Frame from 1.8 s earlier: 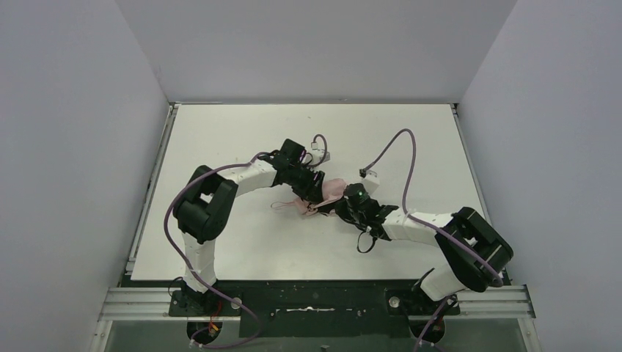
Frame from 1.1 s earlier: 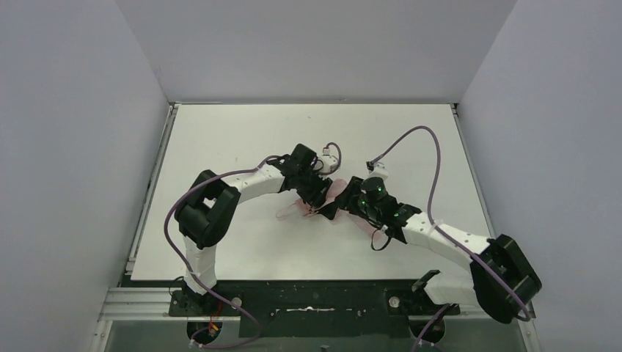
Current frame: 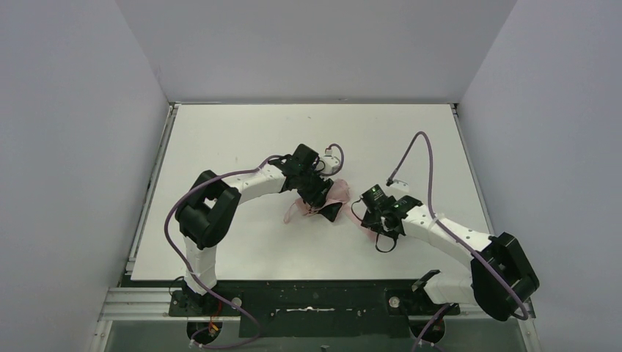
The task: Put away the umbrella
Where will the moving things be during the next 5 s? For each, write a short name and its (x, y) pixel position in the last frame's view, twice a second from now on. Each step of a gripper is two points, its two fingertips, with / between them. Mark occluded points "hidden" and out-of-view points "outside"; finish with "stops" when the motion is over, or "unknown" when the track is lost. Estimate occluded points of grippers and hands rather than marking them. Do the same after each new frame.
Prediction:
robot's right gripper: (371, 225)/(384, 230) (369, 230)/(381, 234) (373, 229)/(374, 229) (358, 234)/(358, 234) (349, 245)/(349, 245) (348, 247)/(348, 247) (363, 252)/(371, 254) (380, 187)/(399, 190) (364, 168)/(383, 162) (345, 180)/(352, 165) (345, 191)/(346, 173)

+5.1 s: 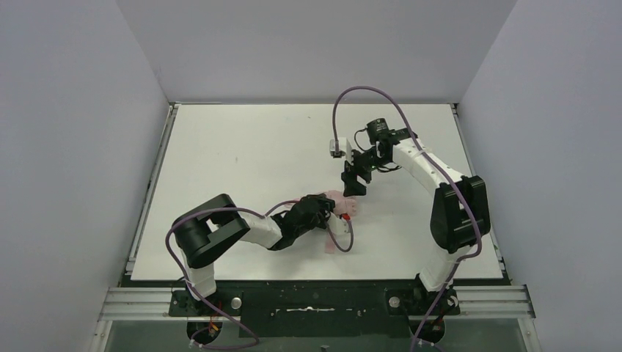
robot's left gripper: (324, 197)/(324, 205) (324, 197)/(324, 206) (324, 198)/(324, 207) (321, 199)/(322, 212) (310, 193)/(317, 210) (265, 164)/(282, 173) (298, 157)/(308, 169) (316, 193)/(321, 206) (314, 200)/(317, 211) (314, 205)/(316, 213) (315, 210)/(316, 216)
robot's right gripper: (344, 194)/(345, 176) (343, 201)/(342, 184) (342, 210)/(341, 197) (340, 210)/(340, 205) (340, 209)/(341, 202) (337, 209)/(338, 201) (336, 212)/(338, 203) (336, 213)/(337, 205) (335, 213)/(336, 205) (336, 214)/(337, 206) (336, 218)/(340, 201)

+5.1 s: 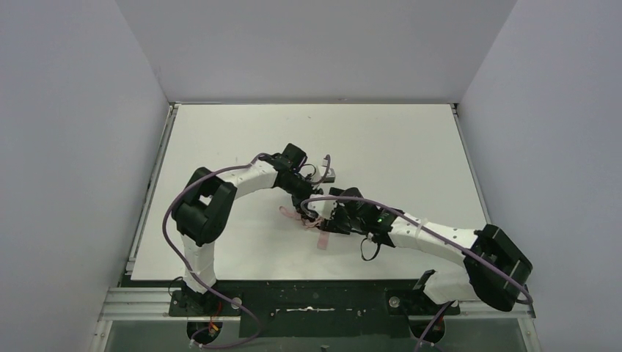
robot's right gripper: (337, 218)/(342, 199) (345, 207)/(360, 197) (356, 219)/(371, 222) (357, 209)/(378, 209) (366, 221)/(380, 229) (356, 222)/(365, 234) (347, 229)/(353, 238) (345, 227)/(349, 236) (347, 230)/(349, 234) (352, 228)/(352, 228) (351, 218)/(351, 218)

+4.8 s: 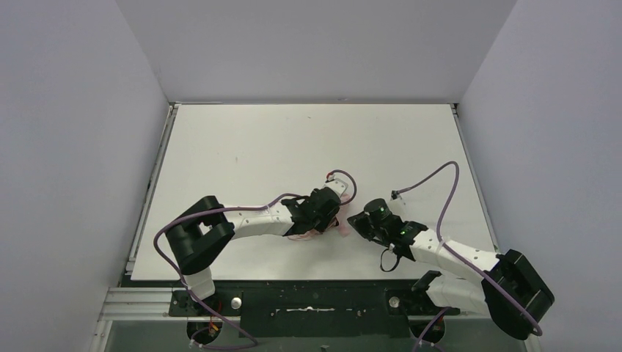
robot's left gripper: (315, 214)/(321, 219) (315, 214)/(322, 219) (315, 214)/(321, 220) (313, 212)/(316, 218) (310, 212)/(311, 219) (311, 211)/(313, 219) (311, 211)/(313, 218) (311, 211)/(312, 219) (311, 212)/(312, 219) (309, 212)/(310, 219) (307, 203)/(310, 221)
robot's right gripper: (350, 220)/(350, 220) (353, 212)/(353, 212) (364, 207)/(370, 211) (383, 181)/(399, 185) (362, 171)/(379, 169) (344, 172)/(352, 163) (331, 196)/(335, 181) (334, 220)/(334, 204) (329, 219)/(329, 203) (330, 220)/(331, 206) (331, 218)/(333, 209)

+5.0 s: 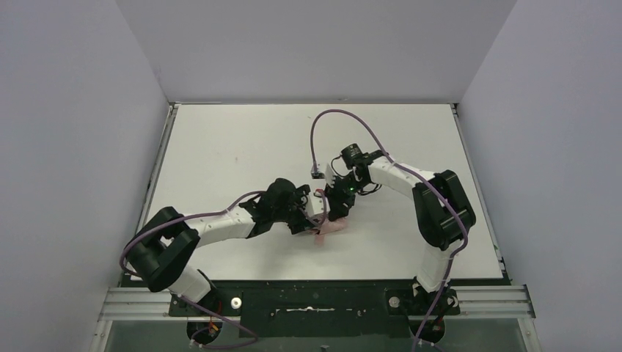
robot's left gripper: (306, 202)/(310, 220) (291, 182)/(303, 205) (282, 179)/(296, 195) (305, 193)/(313, 211) (310, 196)/(315, 212) (312, 204)/(317, 216) (311, 211)/(314, 217) (312, 214)/(316, 219) stops
robot's right gripper: (331, 218)/(333, 209) (332, 219)/(334, 210) (333, 220)/(334, 211) (331, 215)/(332, 208) (334, 214)/(334, 207) (328, 213)/(329, 207) (328, 211)/(328, 206) (323, 203)/(330, 185) (351, 204)/(358, 203) (350, 224)/(353, 225) (331, 218)/(331, 218)

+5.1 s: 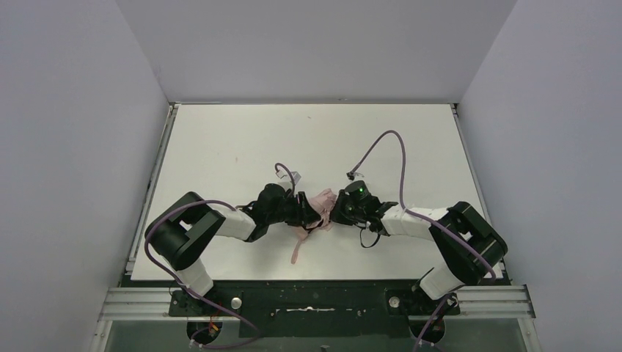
robot's right gripper: (329, 216)/(330, 216) (324, 217)/(327, 218) (321, 226)/(328, 224) (328, 225)/(337, 221) (325, 225)/(334, 220) (326, 221)/(329, 220) (329, 220)/(329, 220) (337, 225)/(337, 225) (337, 227)/(337, 227) (350, 222)/(358, 221) (343, 223)/(349, 223)

